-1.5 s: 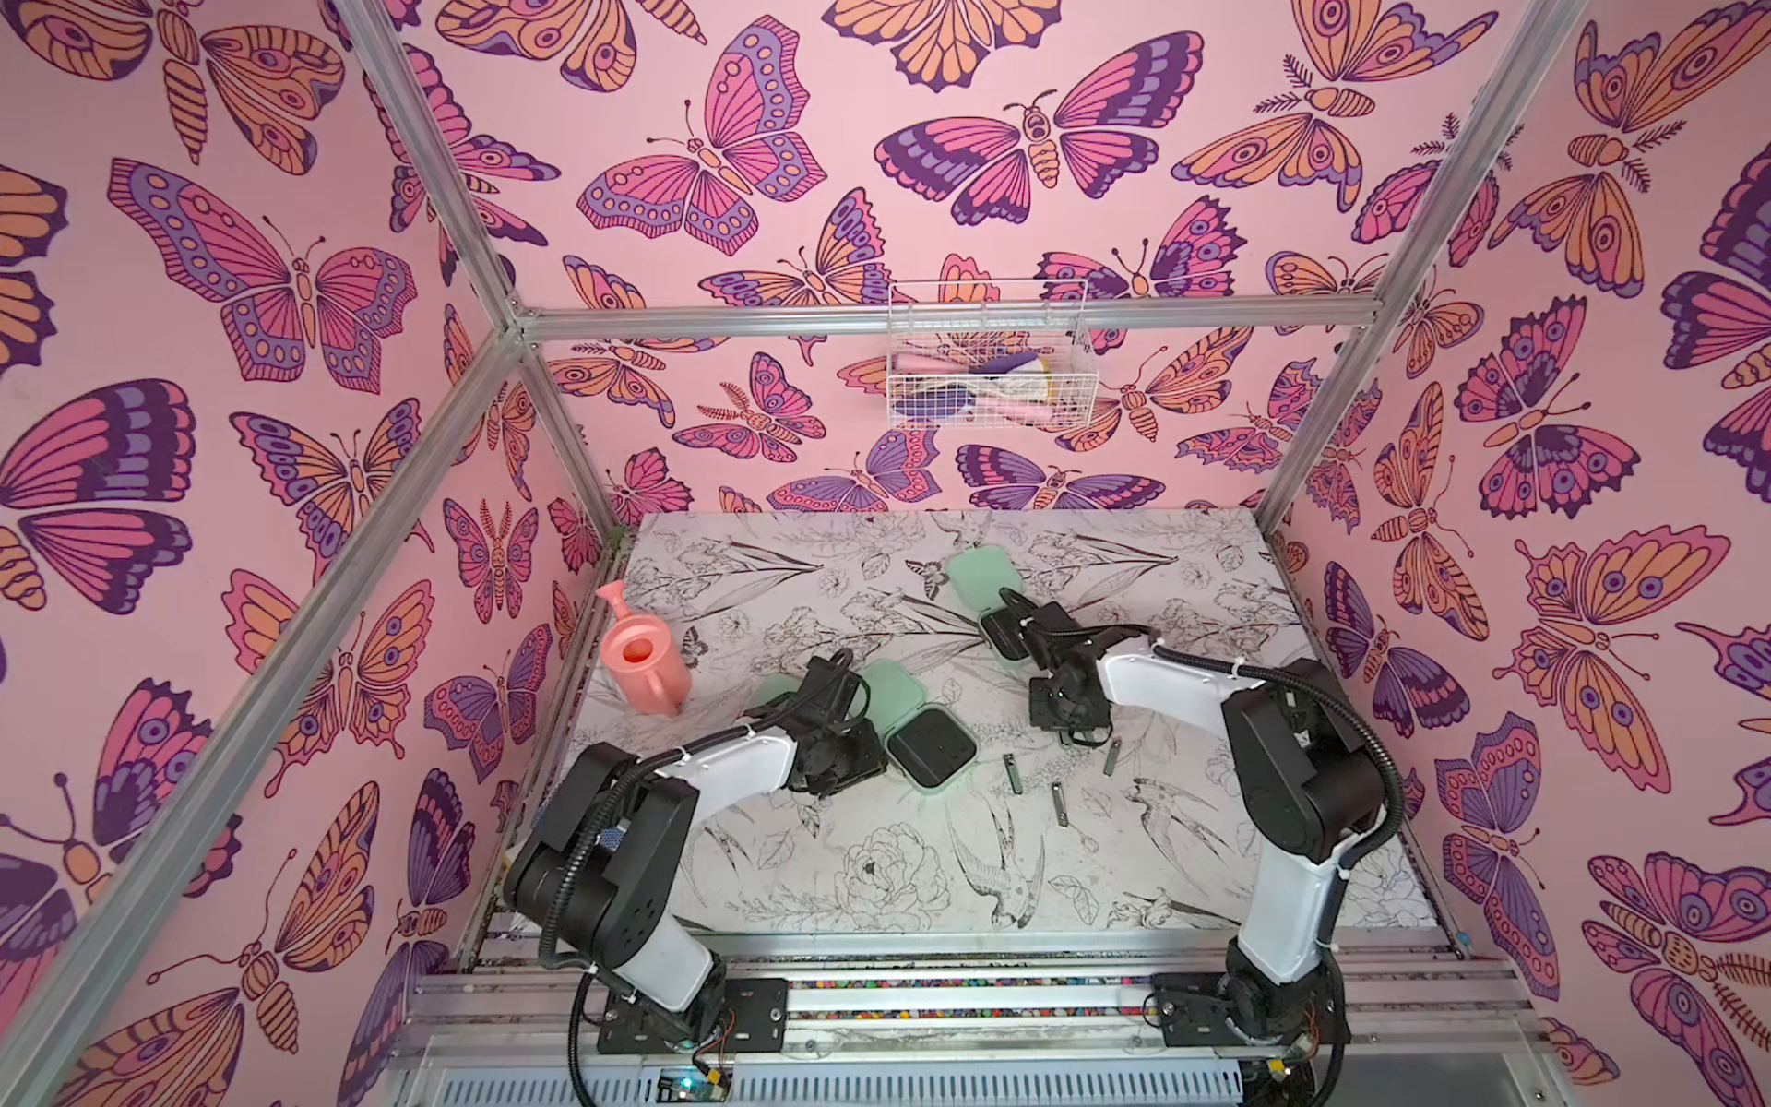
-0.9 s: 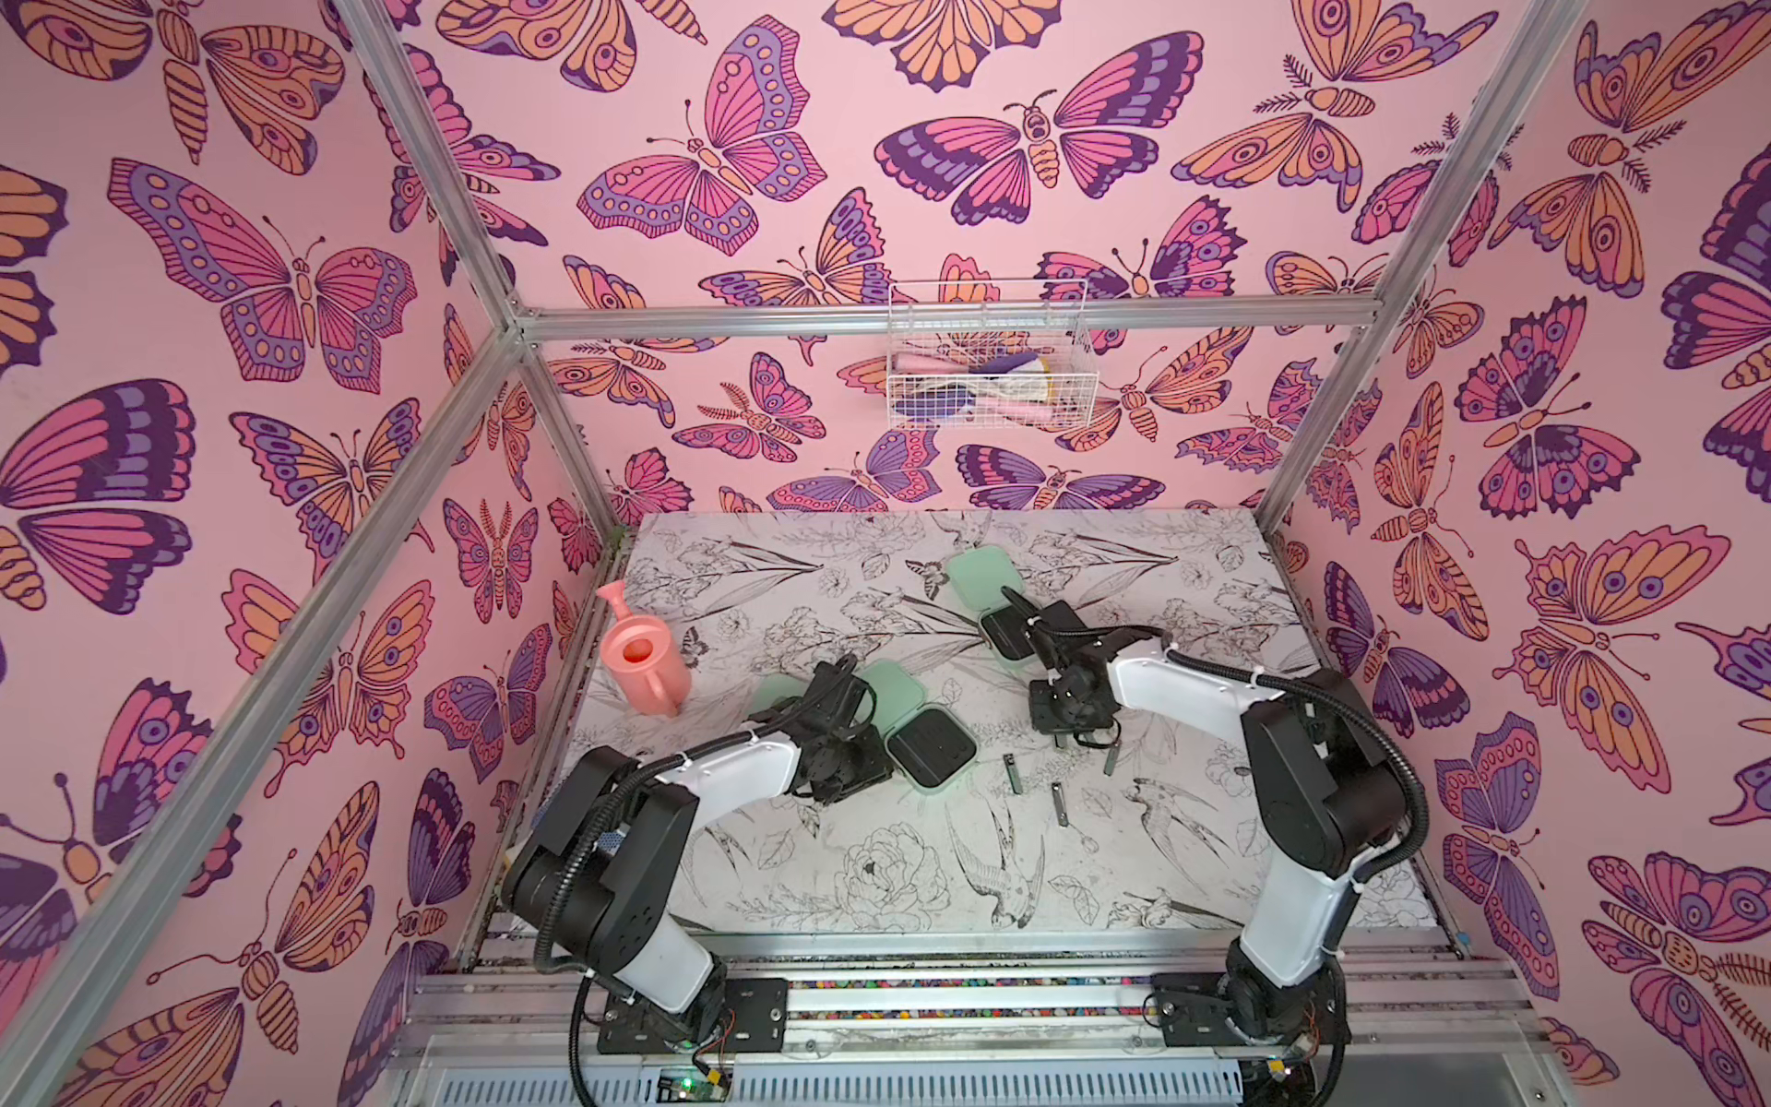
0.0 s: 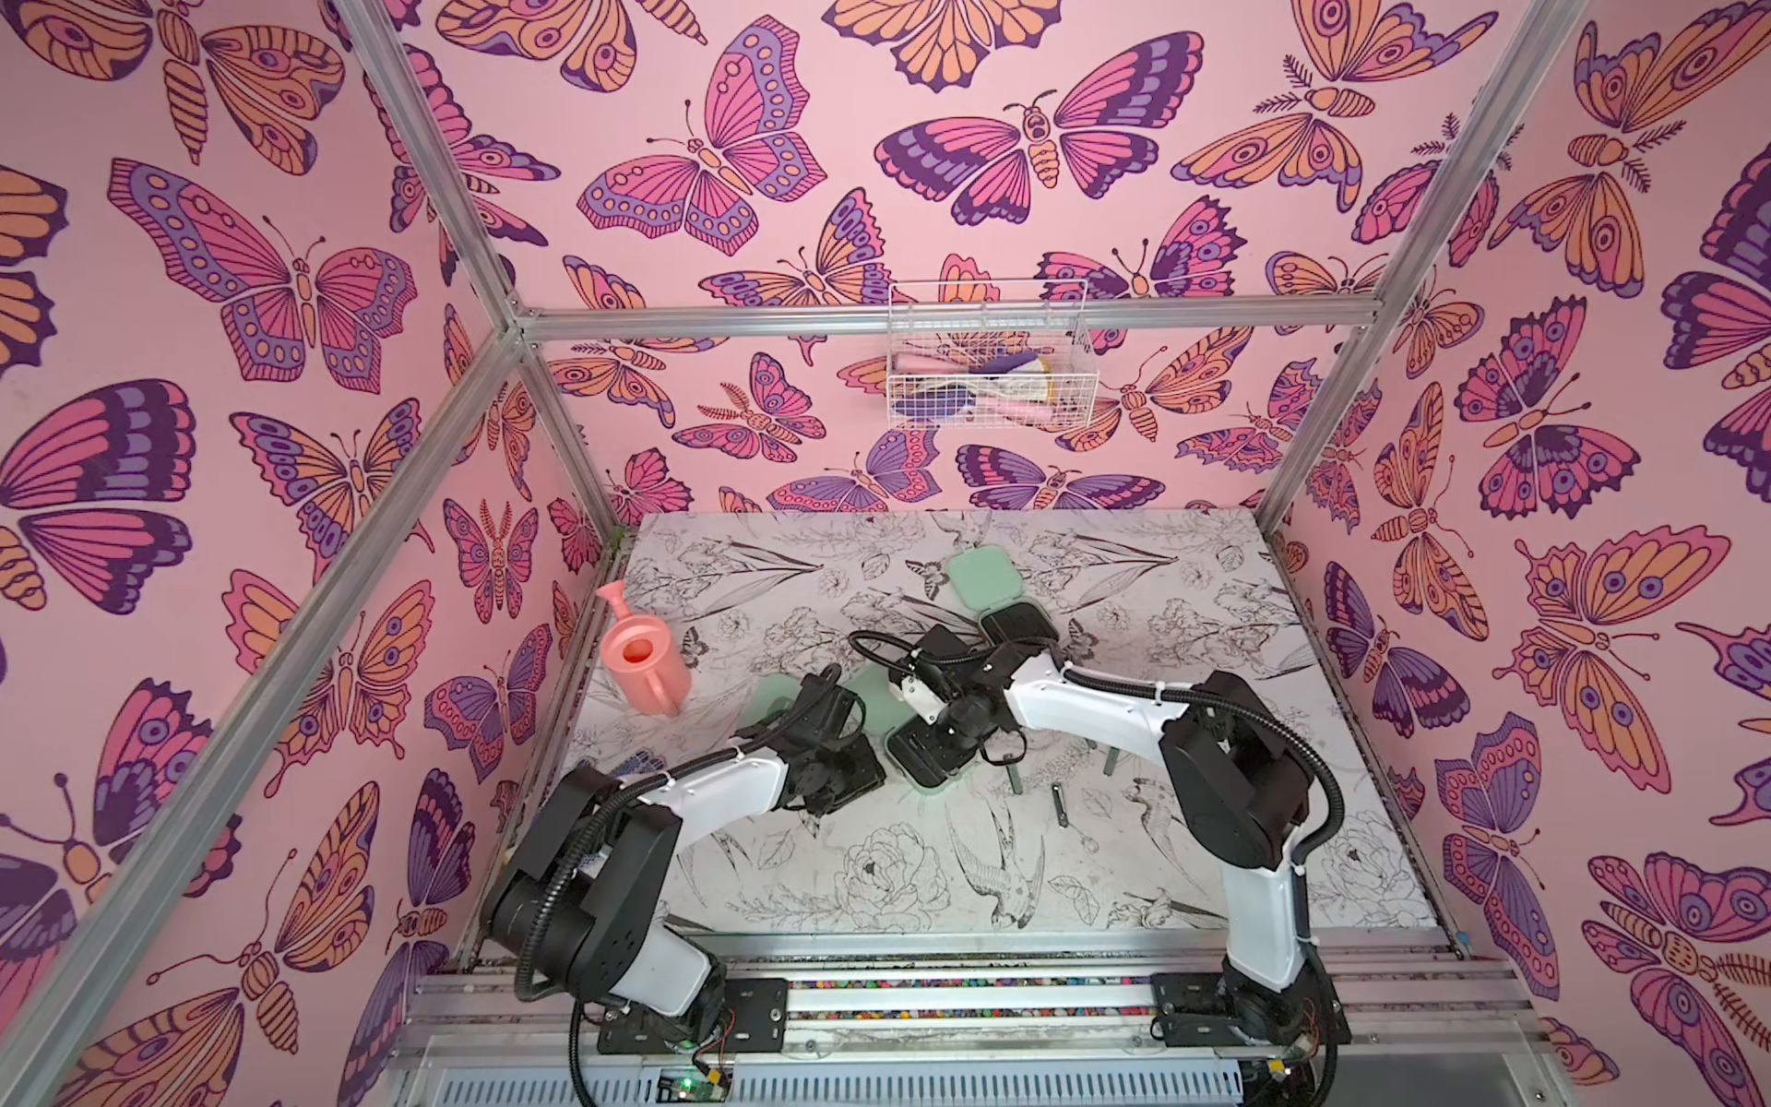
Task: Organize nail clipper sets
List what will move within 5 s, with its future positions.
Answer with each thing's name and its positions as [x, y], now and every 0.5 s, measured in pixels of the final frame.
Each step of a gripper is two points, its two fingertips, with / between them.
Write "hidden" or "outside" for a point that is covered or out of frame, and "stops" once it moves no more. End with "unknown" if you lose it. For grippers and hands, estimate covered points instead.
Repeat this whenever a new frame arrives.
robot's right gripper: [926, 758]/[934, 751] [922, 746]/[931, 739] [919, 753]/[928, 746] [920, 748]/[930, 741] [921, 749]/[931, 742] [921, 750]/[931, 743] [920, 751]/[930, 744] [920, 752]/[930, 745] [921, 751]/[931, 744] [922, 752]/[932, 746] [904, 729]/[914, 723]

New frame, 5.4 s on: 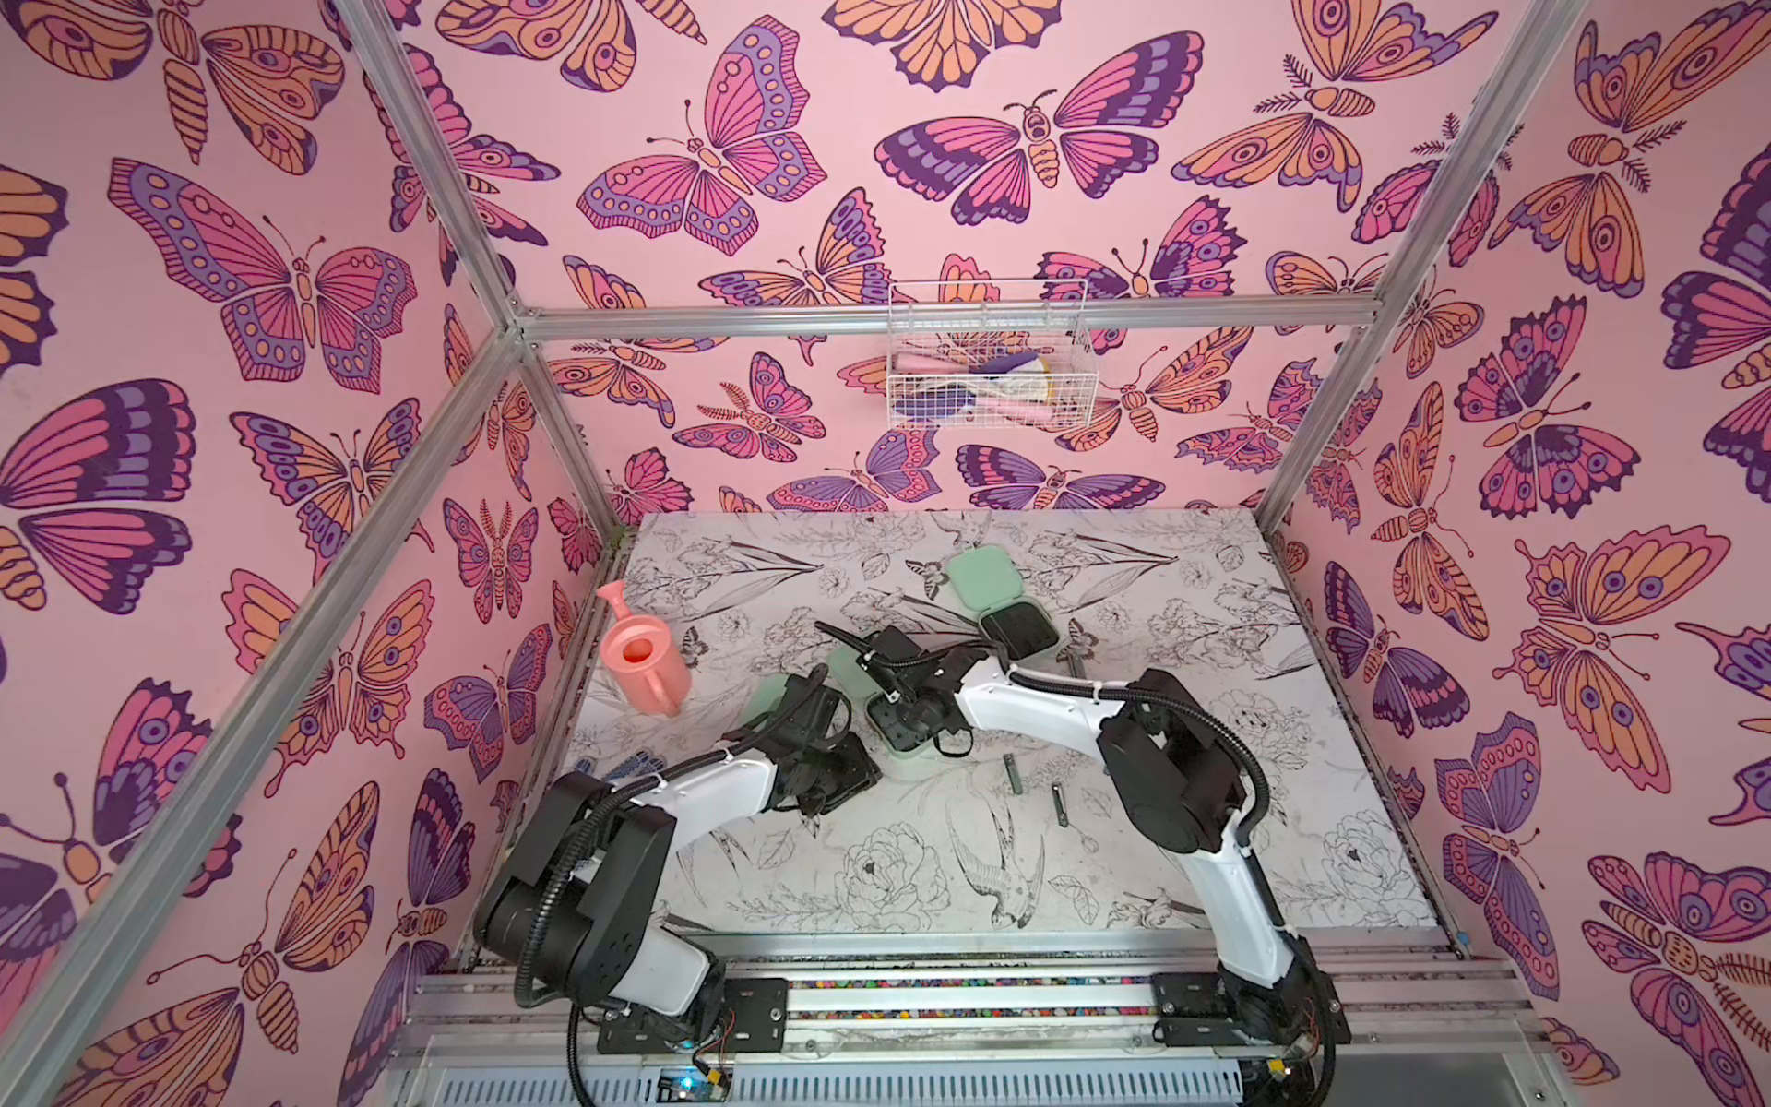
mint green manicure case: [877, 697] [883, 705] [894, 721] [900, 729] stops
robot's right gripper: [901, 724]/[910, 717] [905, 738]/[916, 733] [913, 754]/[926, 747] stops

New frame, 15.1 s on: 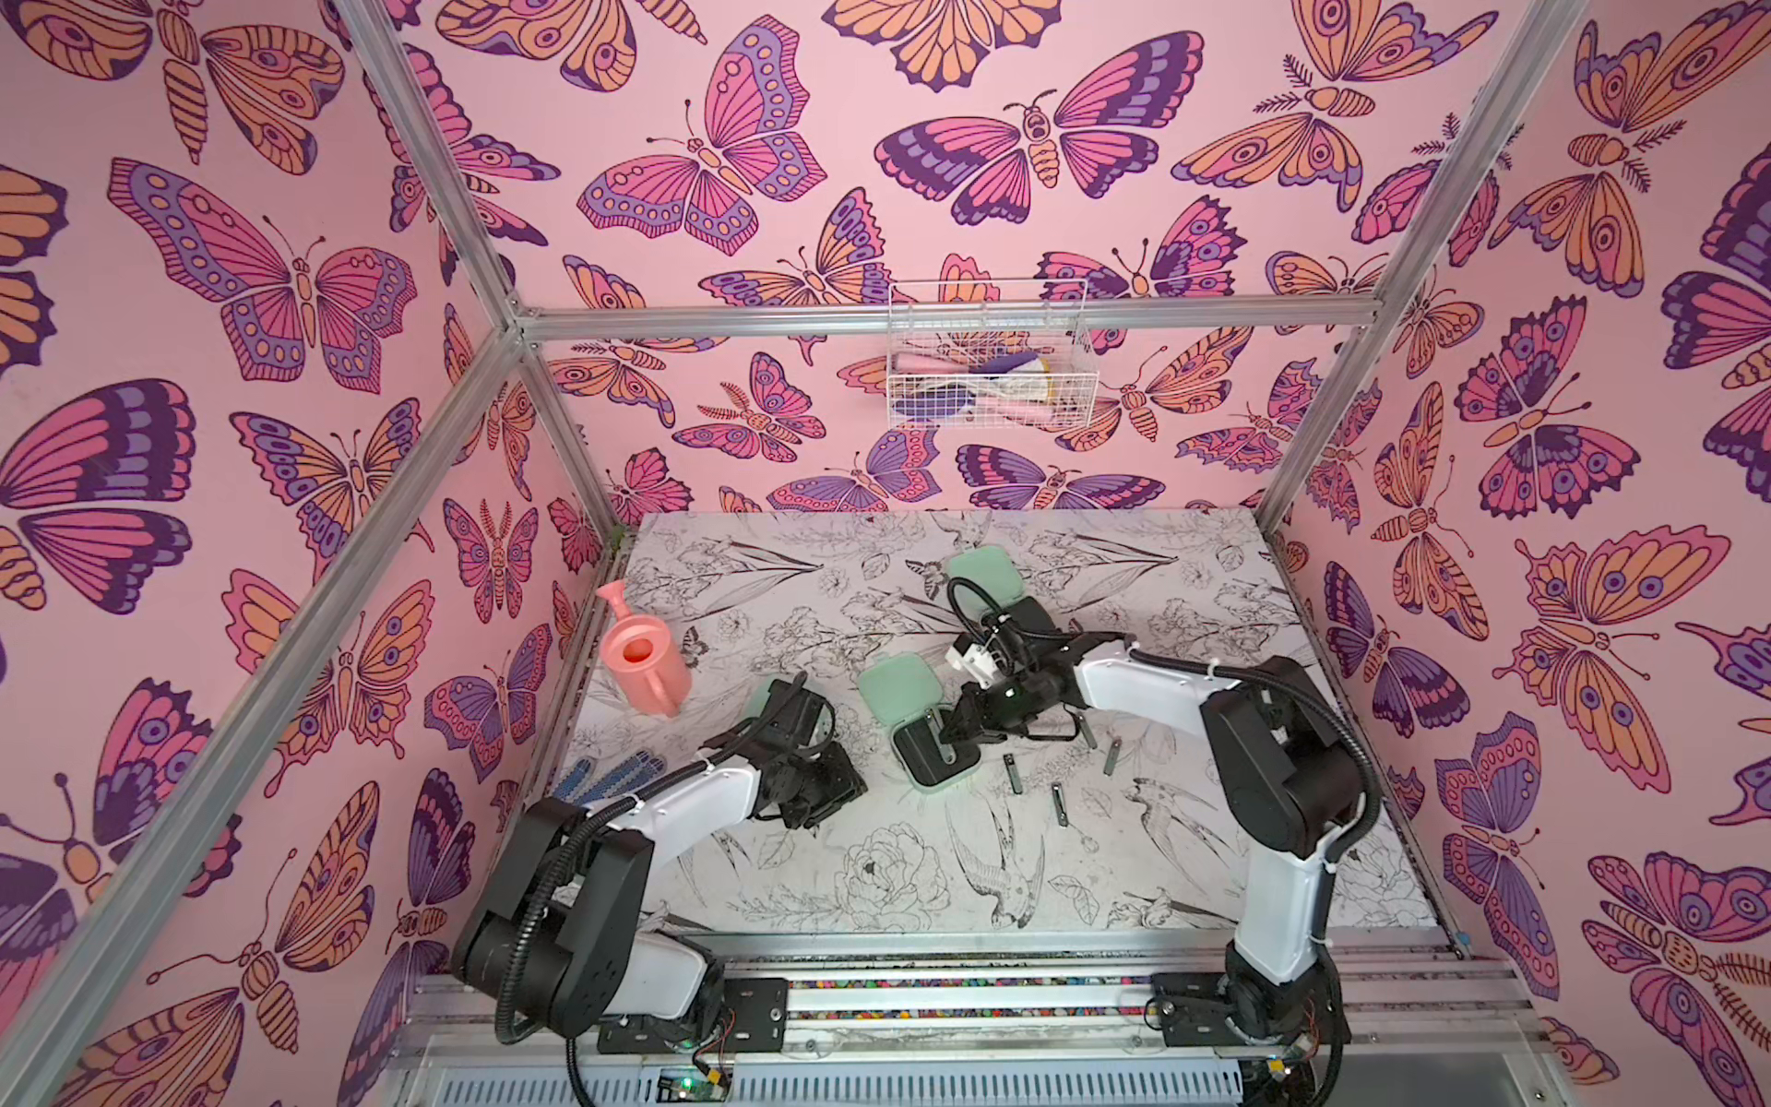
small metal nail clipper: [941, 736] [1018, 706] [1016, 724] [1015, 730] [1015, 731] [1015, 731] [1015, 731] [1015, 731] [1015, 731] [1004, 732] hidden
robot's right gripper: [942, 736]/[945, 737] [1018, 716]/[1021, 717] [1013, 720]/[1025, 724] [1019, 726]/[1046, 730] [990, 700]/[1020, 699] [1003, 710]/[1033, 708] [1005, 719]/[1027, 717] [1009, 722]/[1025, 721] [1011, 722]/[1024, 721] [1007, 720]/[1019, 718] [932, 734]/[944, 729]

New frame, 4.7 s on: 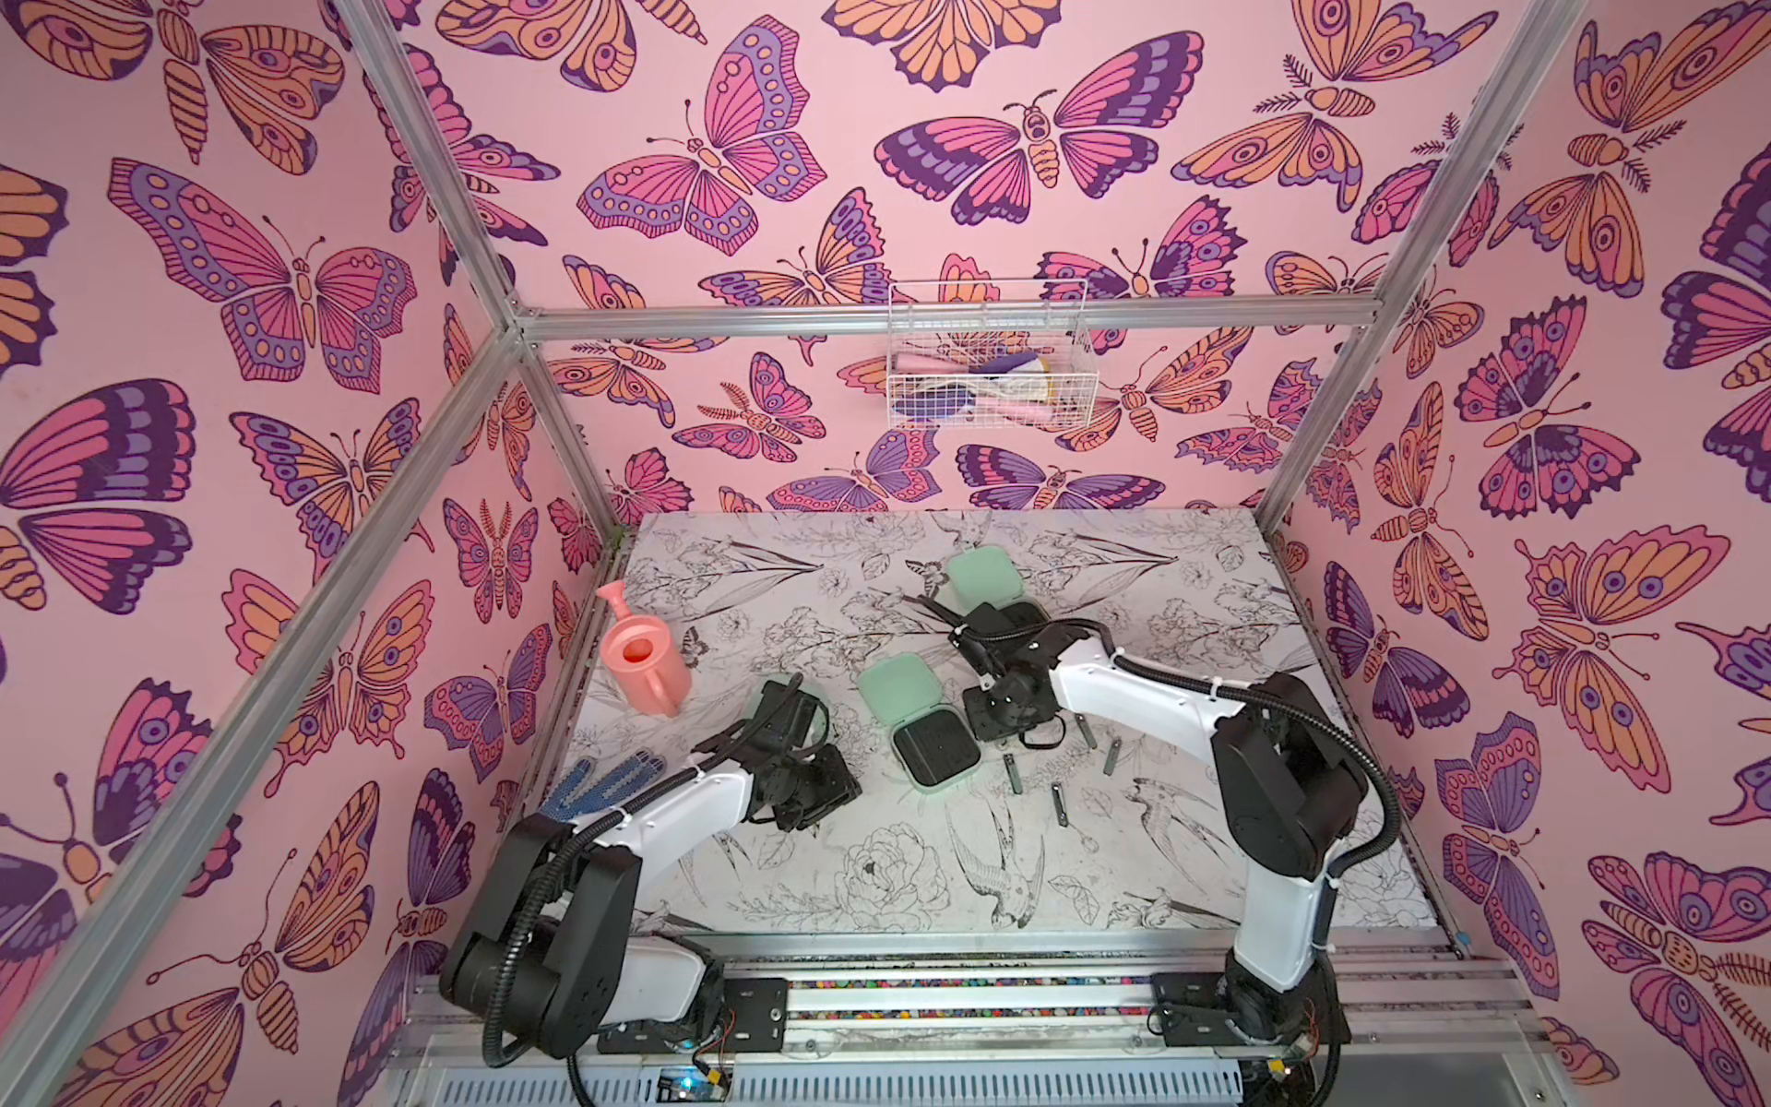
small metal nail clipper: [993, 733] hidden hidden hidden hidden hidden hidden hidden [944, 761] stops
robot's right gripper: [985, 724]/[997, 721] [923, 744]/[934, 739] [925, 751]/[937, 746] stops

